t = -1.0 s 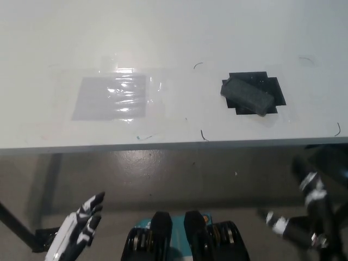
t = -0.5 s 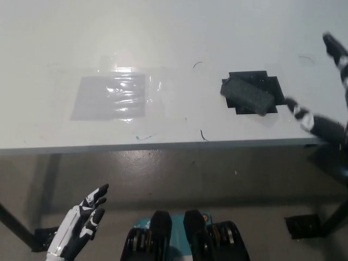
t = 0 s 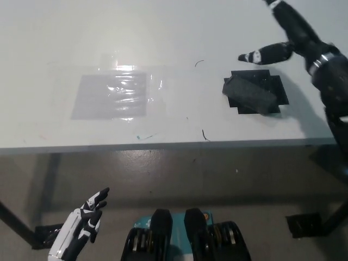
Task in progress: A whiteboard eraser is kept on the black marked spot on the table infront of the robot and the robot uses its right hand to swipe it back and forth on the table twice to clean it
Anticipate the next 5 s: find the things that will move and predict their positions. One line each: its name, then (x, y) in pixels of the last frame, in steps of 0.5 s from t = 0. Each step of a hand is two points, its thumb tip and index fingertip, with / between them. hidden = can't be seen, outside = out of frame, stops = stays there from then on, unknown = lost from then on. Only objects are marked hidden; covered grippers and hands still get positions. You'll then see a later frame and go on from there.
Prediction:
dark grey whiteboard eraser: (249, 95) (249, 95) (249, 95) (249, 95) (248, 87) (257, 71) (249, 71) (238, 84) (145, 101) (131, 108) (219, 88)
left robot hand: (100, 212)/(108, 188) (100, 214)/(108, 191) (102, 218)/(107, 192) (105, 219)/(108, 192) (106, 220)/(108, 192) (108, 220)/(108, 191) (108, 217)/(107, 189) (107, 228)/(105, 201) (109, 233)/(105, 206) (108, 237)/(105, 210) (108, 239)/(105, 212)
right robot hand: (239, 58)/(262, 0) (245, 92)/(239, 47) (261, 104)/(255, 67) (258, 107)/(252, 73) (246, 103)/(258, 73) (252, 91)/(264, 54) (244, 94)/(257, 55) (232, 105)/(245, 67) (144, 120)/(152, 84) (132, 127)/(136, 89) (216, 105)/(224, 70)

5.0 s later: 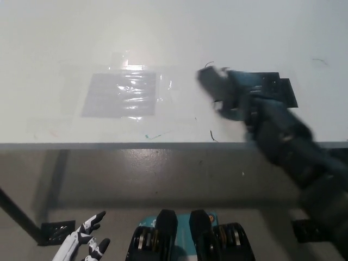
dark grey whiteboard eraser: (219, 88) (321, 84) hidden hidden (264, 71) (213, 59) (246, 75) (248, 78) (247, 82) stops
right robot hand: (216, 105)/(224, 70) (319, 103)/(332, 70) outside outside (256, 91)/(276, 64) (214, 79)/(224, 48) (244, 92)/(257, 64) (239, 87)/(255, 57) (239, 63)/(265, 33) (263, 23)/(304, 2) (281, 235)/(313, 198)

